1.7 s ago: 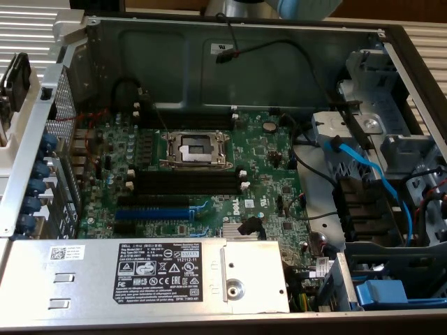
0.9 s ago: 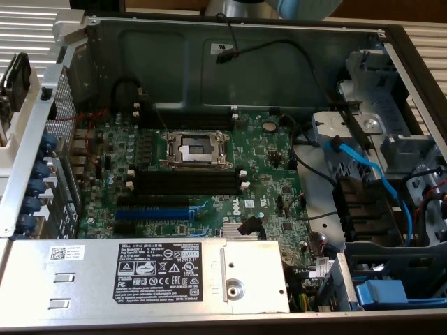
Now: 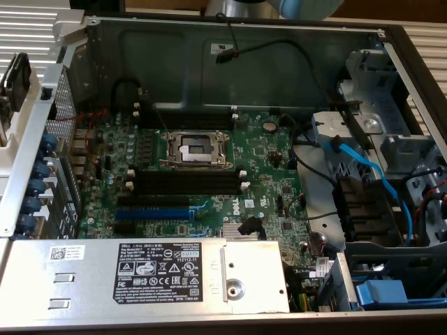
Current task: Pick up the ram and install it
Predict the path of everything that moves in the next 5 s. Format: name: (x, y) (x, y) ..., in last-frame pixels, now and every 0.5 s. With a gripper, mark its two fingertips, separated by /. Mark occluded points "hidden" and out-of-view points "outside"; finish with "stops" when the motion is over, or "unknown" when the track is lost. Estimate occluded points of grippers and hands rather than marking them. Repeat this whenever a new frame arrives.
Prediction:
green RAM stick: hidden hidden hidden hidden (1, 36) (7, 29) (12, 26) (23, 25) (43, 24) (64, 23) (87, 24)
black robot gripper: outside outside outside outside outside outside outside (11, 22)/(11, 16) (40, 21)/(40, 15) (66, 21)/(66, 15) (89, 21)/(89, 16)

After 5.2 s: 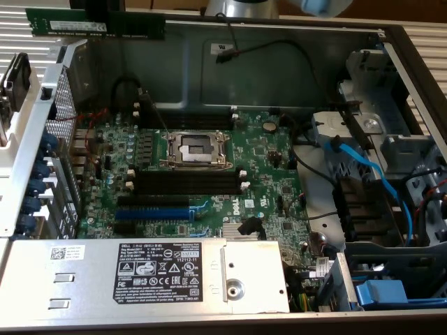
green RAM stick: (96, 24) (119, 24) (139, 25) (155, 26) (170, 25) (172, 28) (173, 33) (175, 41) (177, 48) (178, 56) (181, 63)
black robot gripper: (98, 22)/(98, 16) (122, 22)/(122, 17) (142, 23)/(142, 18) (158, 24)/(158, 18) (173, 23)/(173, 18) (176, 27)/(176, 21) (176, 32)/(176, 26) (179, 39)/(179, 34) (181, 47)/(181, 41) (183, 55)/(183, 49) (185, 62)/(185, 56)

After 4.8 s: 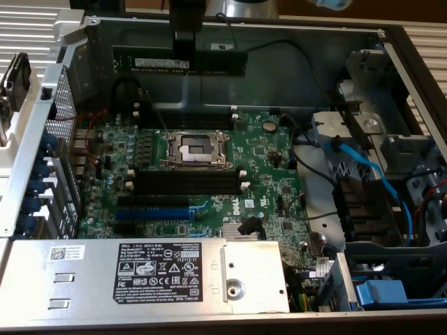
green RAM stick: (180, 61) (182, 67) (186, 74) (188, 80) (188, 83) (189, 84) (189, 84) (189, 83) (189, 83) (189, 82) (188, 86)
black robot gripper: (184, 59)/(184, 54) (186, 65)/(186, 60) (191, 72)/(191, 67) (192, 79)/(192, 73) (192, 82)/(192, 76) (193, 83)/(193, 77) (193, 82)/(193, 77) (193, 82)/(193, 76) (193, 81)/(193, 76) (193, 81)/(193, 75) (192, 85)/(192, 79)

